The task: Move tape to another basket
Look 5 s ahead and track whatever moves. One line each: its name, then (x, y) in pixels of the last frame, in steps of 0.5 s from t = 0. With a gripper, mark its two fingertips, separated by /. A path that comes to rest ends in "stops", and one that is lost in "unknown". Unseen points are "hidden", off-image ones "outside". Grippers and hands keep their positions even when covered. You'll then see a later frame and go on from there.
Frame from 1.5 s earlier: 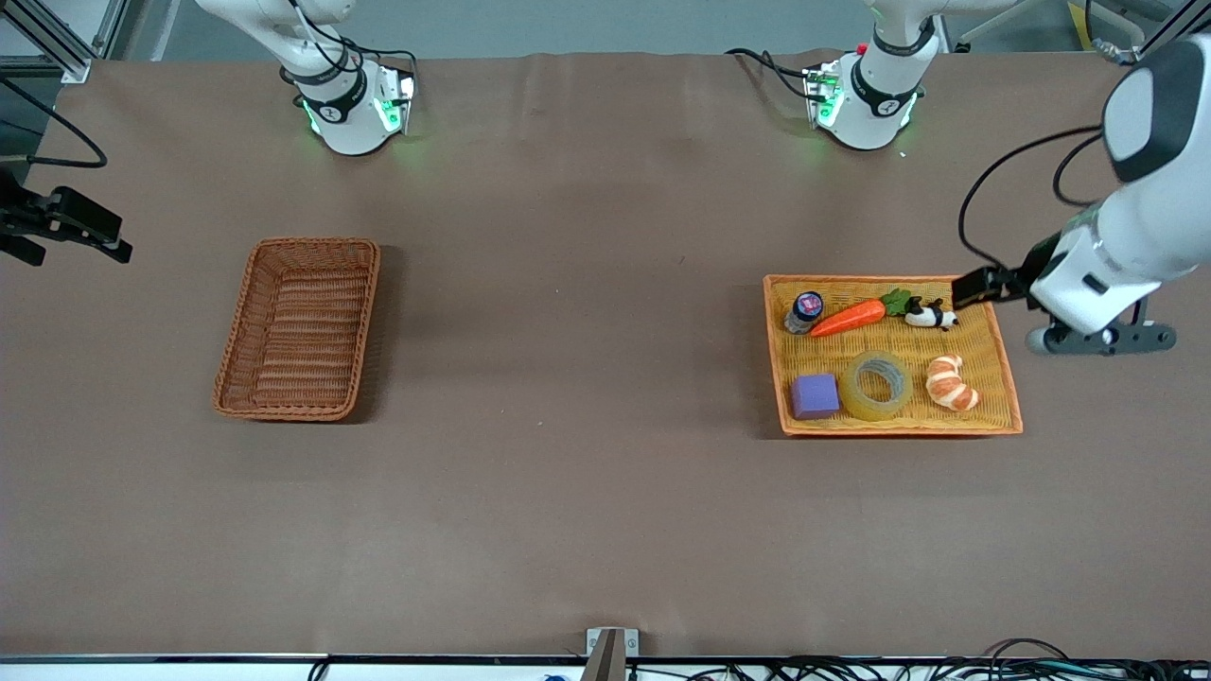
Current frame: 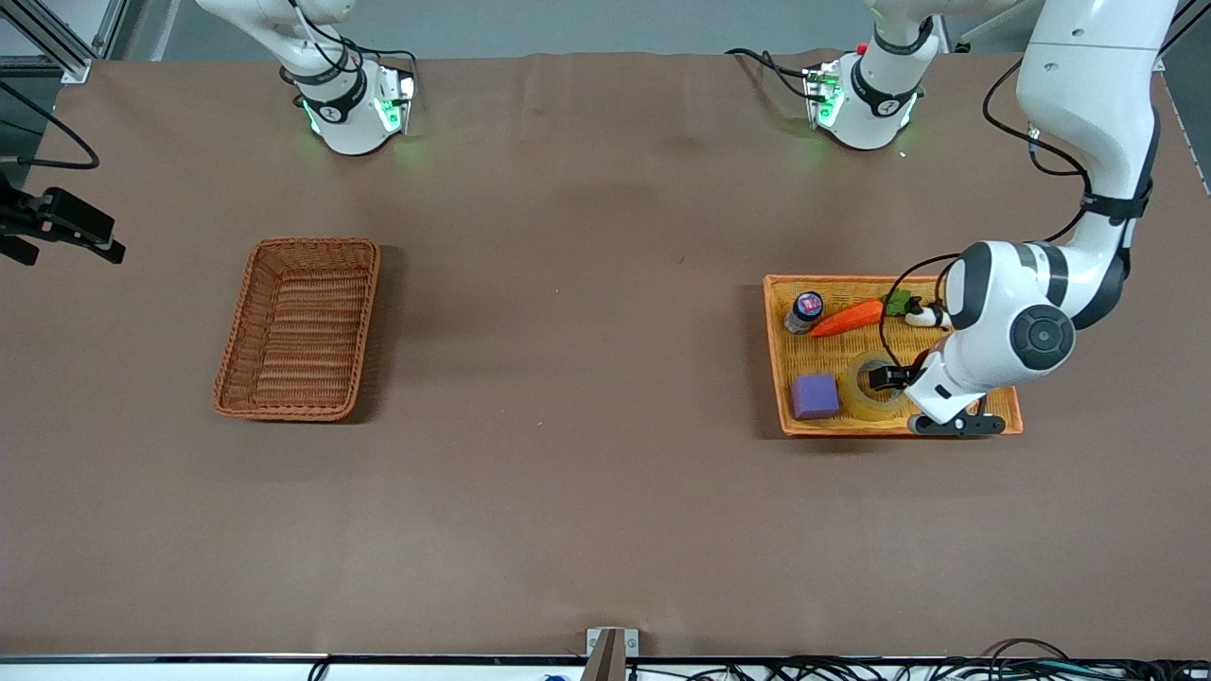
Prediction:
yellowish tape roll: (874, 386) (877, 381) (880, 375) (835, 346) (704, 332) (574, 318) (556, 341) stops
robot's left gripper: (878, 385)/(928, 384) (871, 383)/(904, 382) (897, 378)/(908, 377) (862, 345)/(875, 344) (694, 336)/(706, 334) (593, 321)/(604, 321) (568, 337)/(584, 337) (565, 354)/(608, 353) (715, 396)/(774, 384) (842, 354)/(909, 353) (928, 308)/(997, 307)
robot's right gripper: (38, 258)/(119, 256) (39, 258)/(119, 256) (40, 258)/(120, 257) (37, 258)/(116, 257) (38, 258)/(117, 258) (38, 258)/(117, 258) (37, 258)/(117, 258) (61, 262)/(138, 259) (238, 308)/(305, 297) (414, 316)/(472, 311) (508, 334)/(557, 332)

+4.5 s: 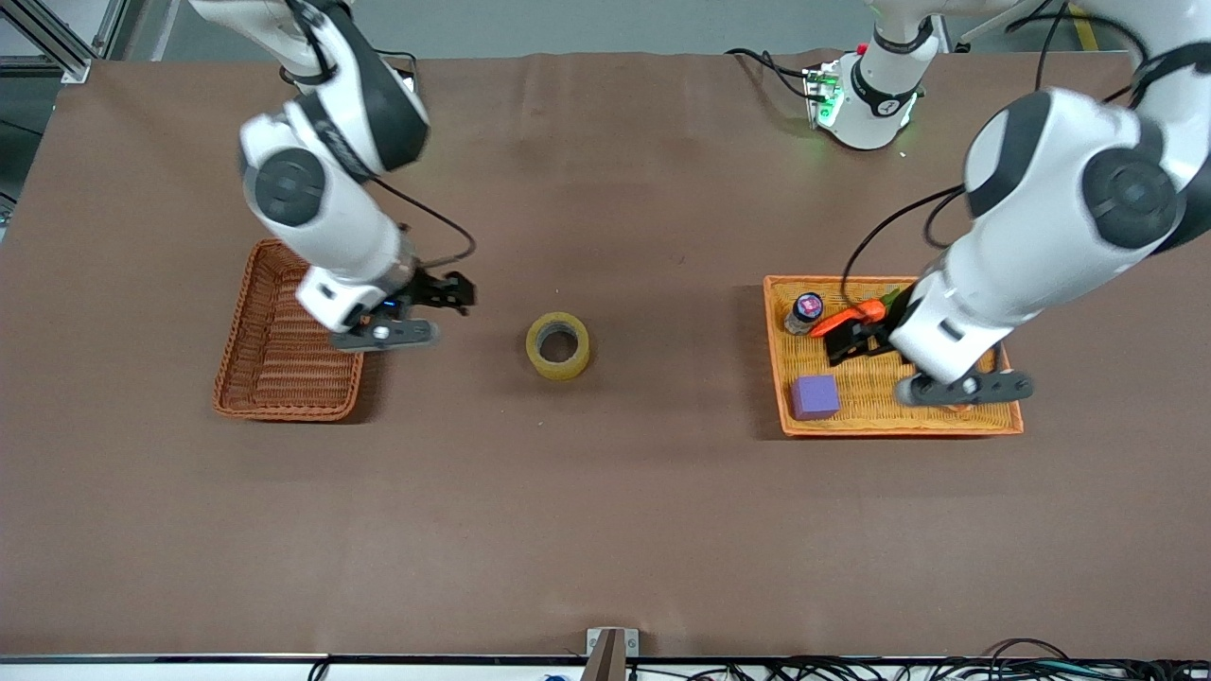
yellowish tape roll: (558, 346) (558, 346) (558, 346) (553, 347) (517, 353) (389, 336) (322, 330) (305, 326) stops
robot's left gripper: (836, 358)/(903, 355) (924, 310)/(994, 310) (985, 257)/(1059, 259) (980, 262)/(1053, 264) (978, 282)/(1051, 282) stops
robot's right gripper: (407, 316)/(465, 310) (505, 333)/(555, 331) (512, 341)/(560, 338) (525, 341)/(546, 341) (487, 349)/(499, 351) (347, 336)/(361, 336) (266, 329)/(279, 328) (271, 329)/(283, 328) (254, 341)/(291, 338) (165, 357)/(229, 355) (76, 297)/(153, 297)

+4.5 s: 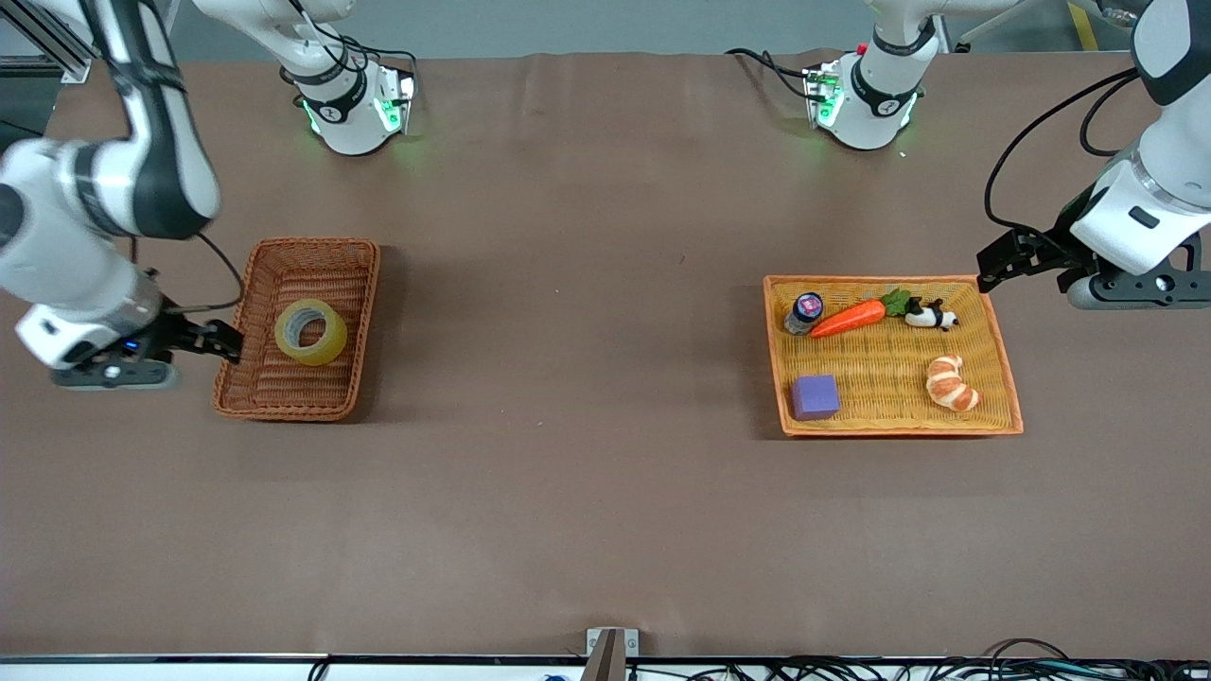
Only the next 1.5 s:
robot's right gripper: (170, 359)/(233, 358) (80, 301)/(156, 301) (26, 258)/(107, 261) (45, 248)/(124, 249)

